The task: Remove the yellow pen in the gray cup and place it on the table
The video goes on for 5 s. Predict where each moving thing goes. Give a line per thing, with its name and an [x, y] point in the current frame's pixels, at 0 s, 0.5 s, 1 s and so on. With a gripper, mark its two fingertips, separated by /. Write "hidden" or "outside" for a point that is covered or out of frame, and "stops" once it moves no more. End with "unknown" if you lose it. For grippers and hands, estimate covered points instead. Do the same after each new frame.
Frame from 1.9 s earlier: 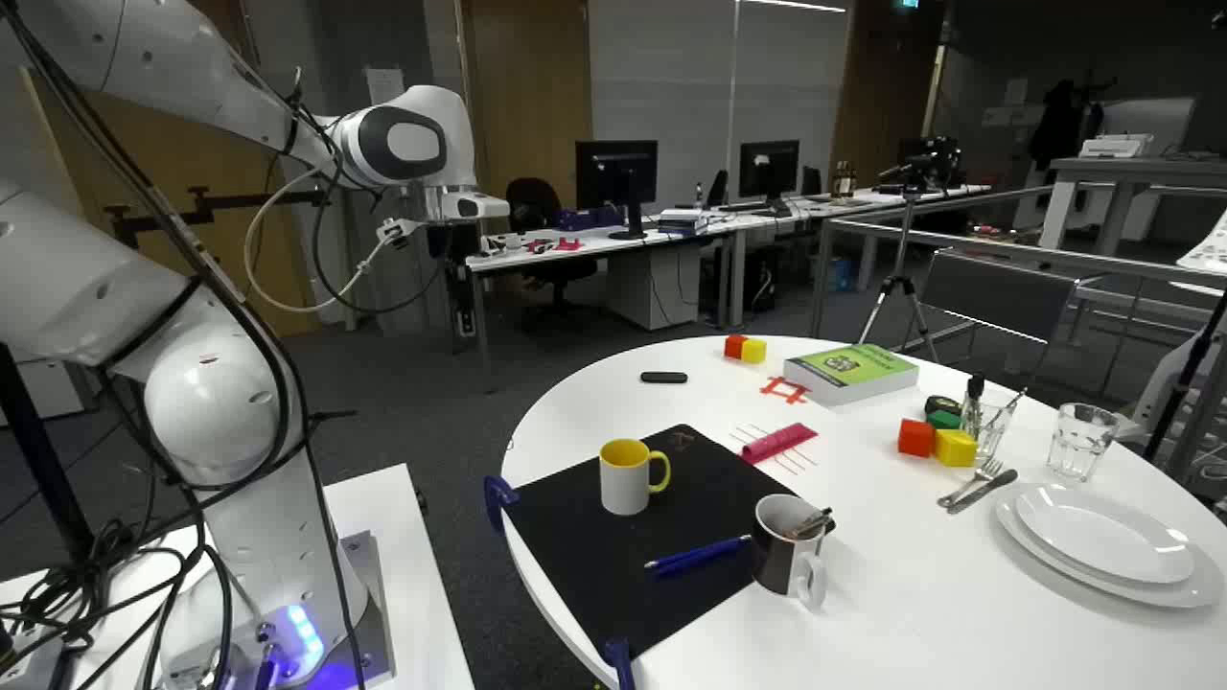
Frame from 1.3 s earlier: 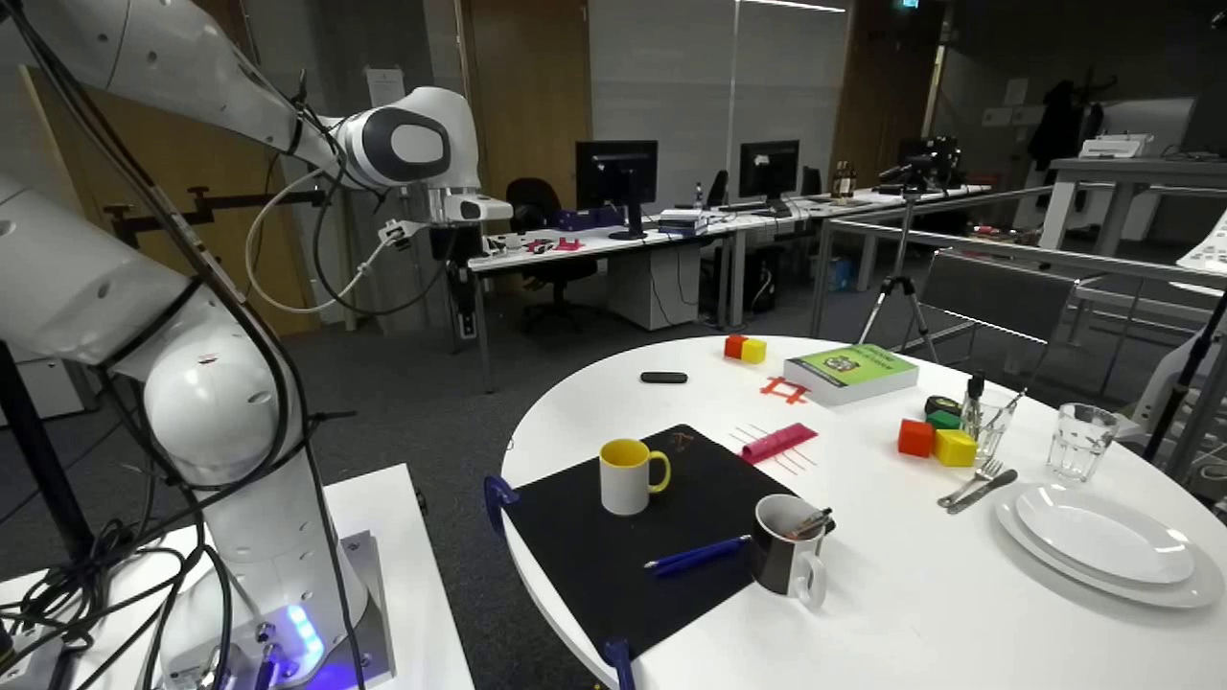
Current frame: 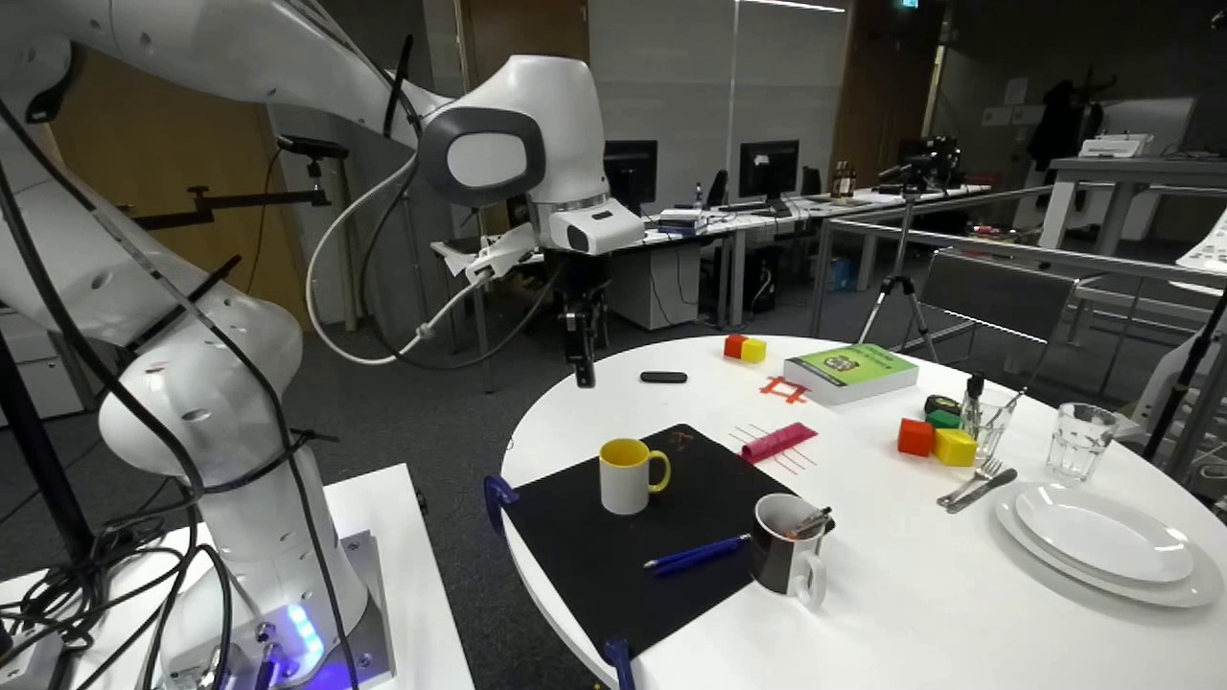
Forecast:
gripper: [589, 385]/[600, 350] [631, 421]/[635, 380] [622, 422]/[630, 382] [648, 439]/[674, 397] [712, 464]/[744, 417] [715, 460]/[749, 416] [732, 472]/[763, 425] [740, 496]/[773, 450] [748, 509]/[780, 462] [748, 517]/[783, 469] [768, 525]/[804, 476]

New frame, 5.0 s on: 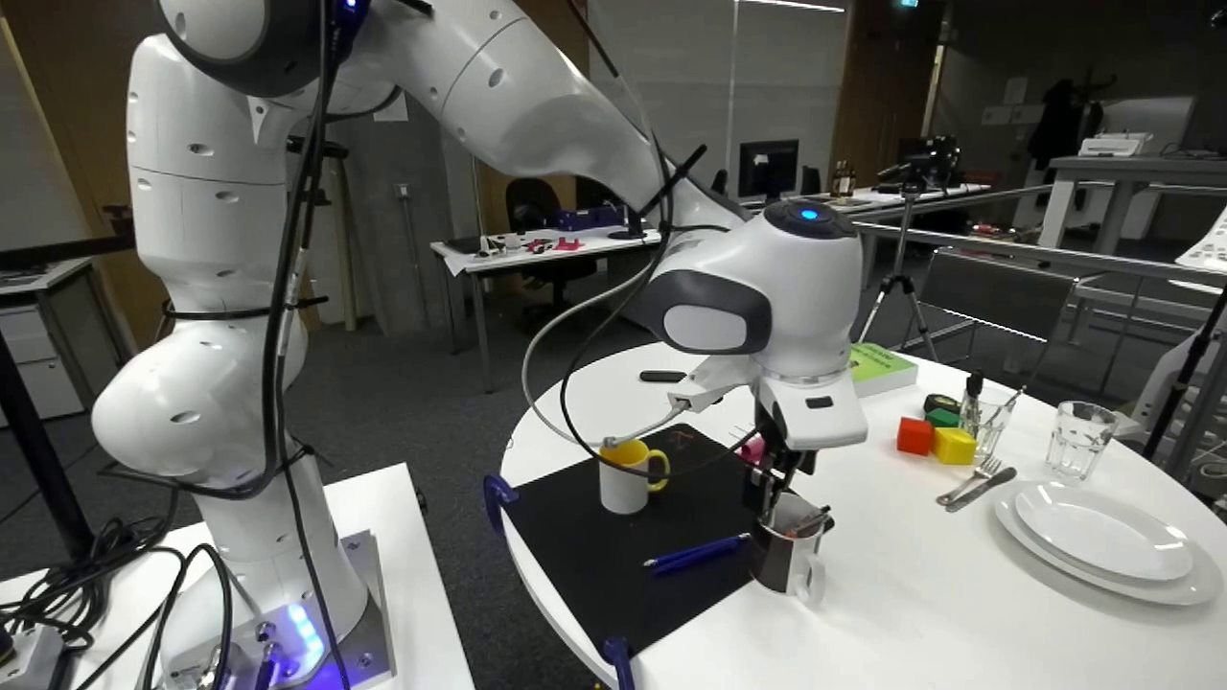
orange-yellow pen: [794, 539] [794, 539] [794, 539] [794, 539] [794, 539] [794, 539] [794, 539] [794, 539] [794, 539] [796, 532] [802, 515]
gripper: [768, 525]/[804, 476] [792, 542]/[825, 496] [794, 546]/[823, 502] [787, 552]/[812, 509] [787, 566]/[807, 523] [785, 567]/[804, 524] [779, 562]/[794, 529] [788, 546]/[792, 537] [805, 527]/[807, 521] [810, 516]/[812, 512] [820, 491]/[821, 487]

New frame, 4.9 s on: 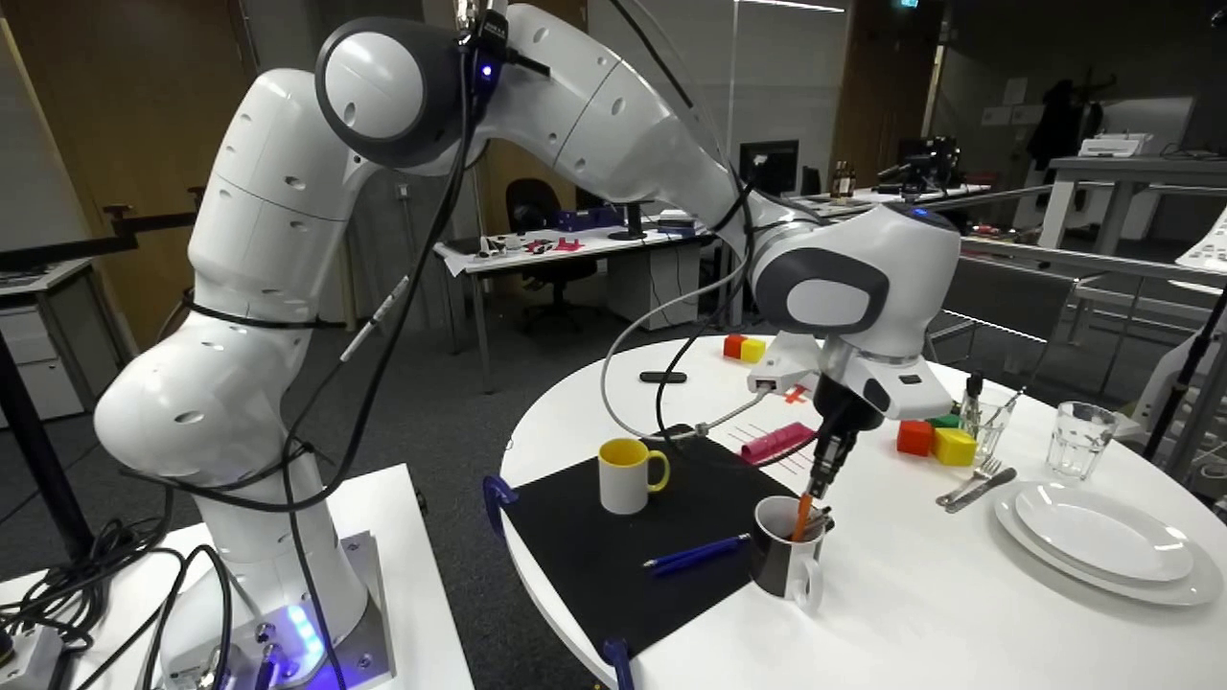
orange-yellow pen: [800, 521] [808, 496] [788, 465] [766, 433] [726, 420] [678, 439] [652, 472] [650, 489] [649, 490] [650, 494] [661, 496]
gripper: [817, 498]/[818, 494] [827, 470]/[828, 466] [831, 439]/[832, 435] [801, 403]/[802, 400] [746, 392]/[747, 389] [701, 407]/[701, 405] [678, 459]/[678, 456] [679, 464]/[679, 462] [678, 465]/[678, 463] [678, 473]/[678, 471] [689, 478]/[688, 476]

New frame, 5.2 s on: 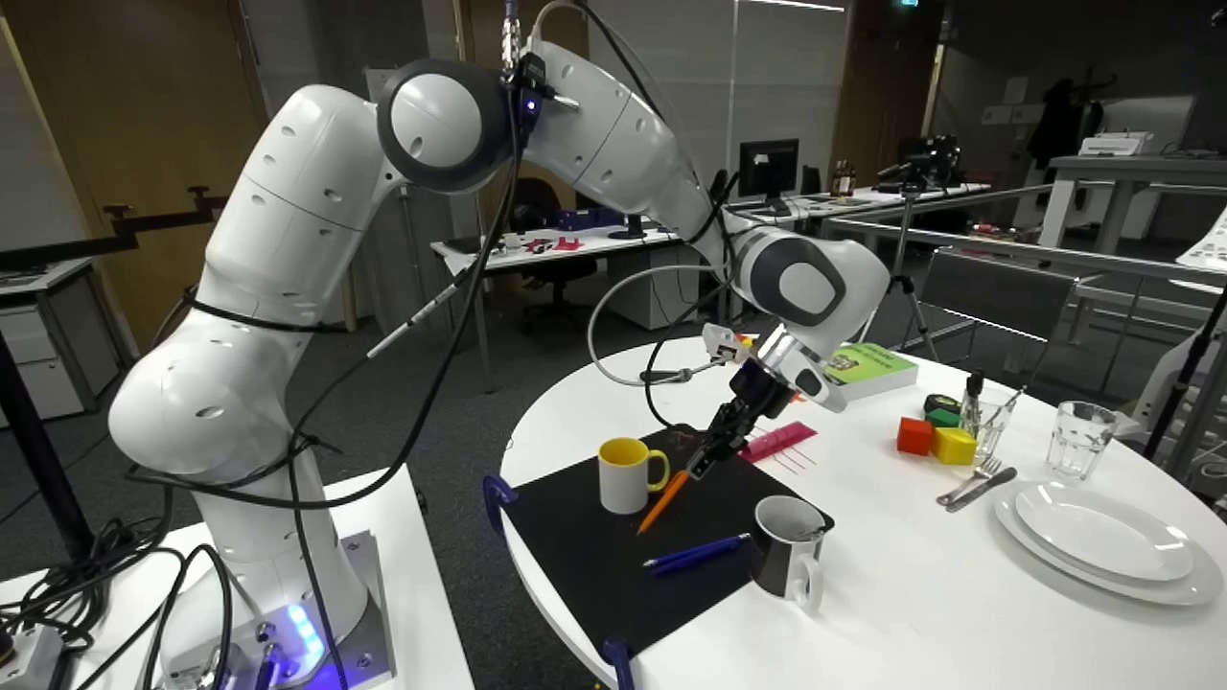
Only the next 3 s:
orange-yellow pen: [667, 496] [674, 504] [675, 508] [684, 537] [671, 510] stops
gripper: [693, 479]/[693, 476] [701, 486]/[700, 483] [701, 493]/[700, 490] [700, 497]/[698, 485] [716, 489]/[711, 463] [745, 457]/[741, 429] [784, 446]/[782, 412]

